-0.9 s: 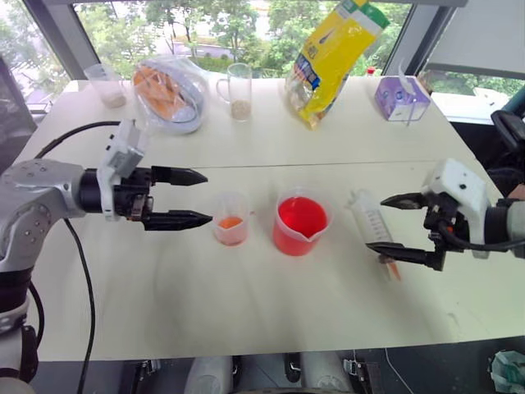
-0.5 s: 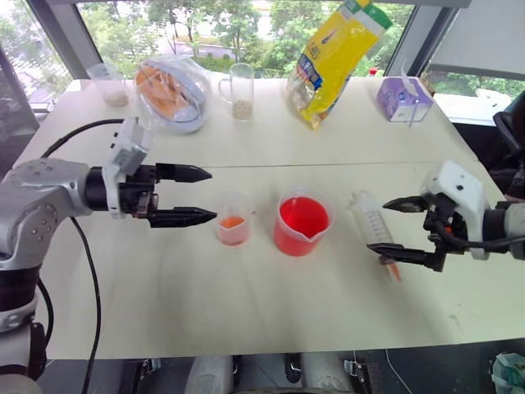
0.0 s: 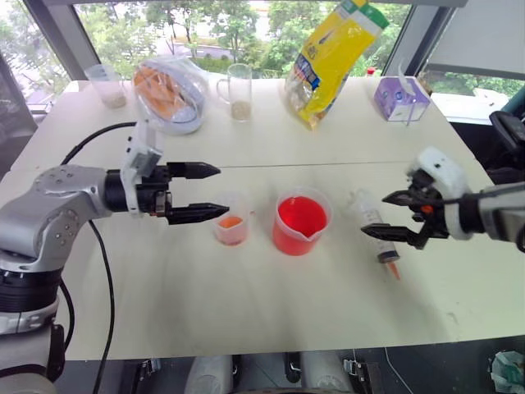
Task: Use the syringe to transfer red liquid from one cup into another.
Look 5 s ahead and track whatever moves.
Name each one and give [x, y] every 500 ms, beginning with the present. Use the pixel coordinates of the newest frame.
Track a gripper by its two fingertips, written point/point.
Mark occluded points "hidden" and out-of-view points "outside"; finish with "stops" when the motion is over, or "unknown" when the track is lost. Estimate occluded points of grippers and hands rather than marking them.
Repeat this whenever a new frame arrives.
clear syringe with orange tip: [375, 231] [375, 231] [381, 230] [382, 158] [338, 123] [303, 155] [299, 173] [299, 176] [304, 173] [307, 170] [307, 164]
left gripper: [221, 171]/[230, 209] [221, 167]/[232, 205] [223, 167]/[235, 205] [232, 132]/[245, 170] [260, 98]/[269, 136] [287, 93]/[294, 132] [299, 110]/[305, 140] [301, 131]/[306, 144] [309, 129]/[313, 138] [314, 124]/[318, 133] [304, 112]/[308, 126]
right gripper: [360, 229]/[381, 199] [355, 222]/[383, 207] [359, 223]/[374, 210] [361, 153]/[376, 146] [317, 121]/[339, 113] [282, 154]/[306, 142] [278, 172]/[301, 160] [277, 176]/[300, 163] [283, 176]/[307, 163] [286, 177]/[310, 164] [286, 173]/[309, 159]

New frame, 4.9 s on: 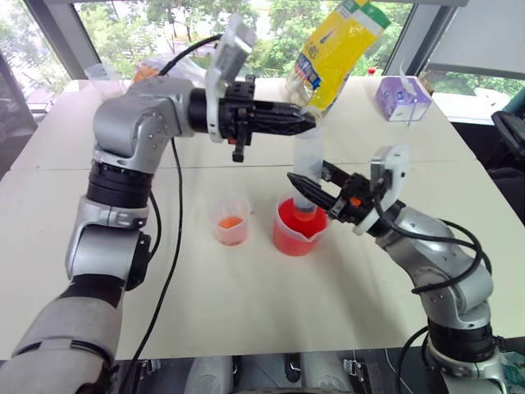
clear syringe with orange tip: [308, 166] [304, 158] [253, 105] [240, 130] [226, 155] [221, 164] [216, 165] [222, 155] [232, 131] [353, 114] [389, 198]
left gripper: [312, 116]/[317, 125] [272, 97]/[276, 130] [208, 38]/[217, 71] [215, 68]/[222, 94] [222, 99]/[227, 116] [221, 115]/[224, 123] [216, 121]/[219, 129] [214, 113]/[224, 141] [210, 107]/[221, 143] [220, 126]/[228, 160] [235, 139]/[242, 175]
right gripper: [287, 174]/[310, 160] [282, 168]/[305, 154] [230, 121]/[258, 106] [218, 144]/[243, 128] [207, 167]/[228, 150] [202, 174]/[222, 157] [196, 174]/[217, 155] [202, 161]/[224, 144] [211, 131]/[235, 120] [334, 104]/[353, 100] [369, 187]/[384, 181]

